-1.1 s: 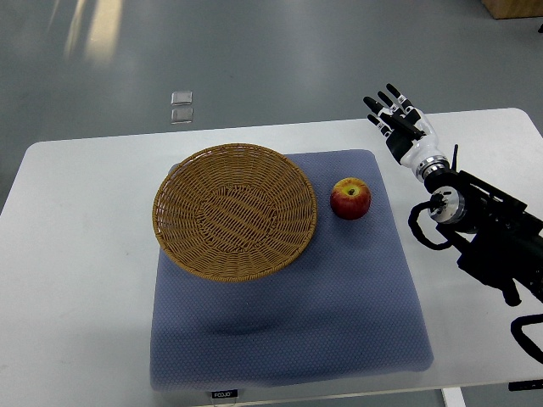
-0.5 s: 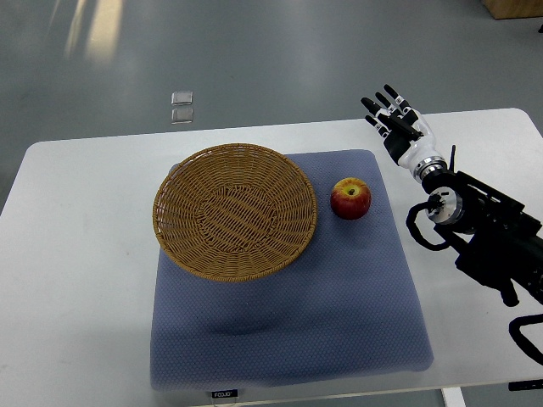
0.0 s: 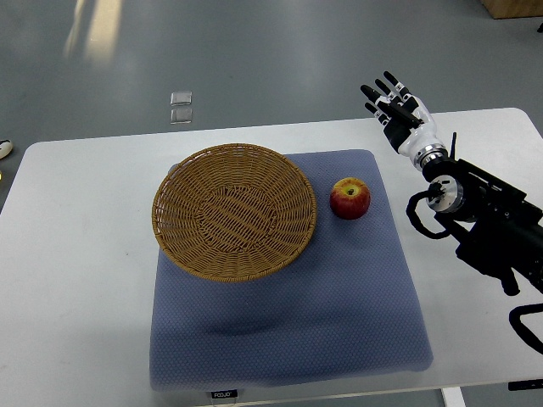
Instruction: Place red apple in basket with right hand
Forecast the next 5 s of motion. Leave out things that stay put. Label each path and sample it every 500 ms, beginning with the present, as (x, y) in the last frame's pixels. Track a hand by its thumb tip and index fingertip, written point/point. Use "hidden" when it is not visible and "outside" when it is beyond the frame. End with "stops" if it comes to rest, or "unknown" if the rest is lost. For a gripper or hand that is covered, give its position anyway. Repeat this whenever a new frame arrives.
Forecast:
red apple: (350, 198) (350, 198) (350, 198) (350, 198) (350, 198) (350, 198) (350, 198) (350, 198) (350, 183) (320, 163) (258, 166)
black and white robot hand: (363, 88)/(386, 74) (369, 34)/(394, 21) (356, 58)/(359, 13) (349, 117)/(329, 55) (359, 162)/(327, 111) (370, 206)/(324, 167) (367, 214)/(324, 179) (366, 214)/(328, 185) (364, 197)/(328, 171) (337, 178)/(297, 152) (278, 181)/(233, 155)

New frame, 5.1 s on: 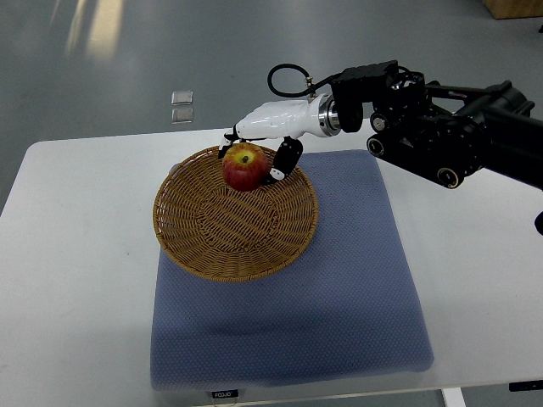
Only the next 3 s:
red apple: (245, 167) (241, 197) (240, 205) stops
black and white robot hand: (266, 181)/(220, 156) (260, 210)/(217, 186) (262, 212)/(215, 183) (268, 197)/(220, 158) (284, 130)/(260, 73) (312, 58)/(326, 11) (360, 63)/(379, 46)

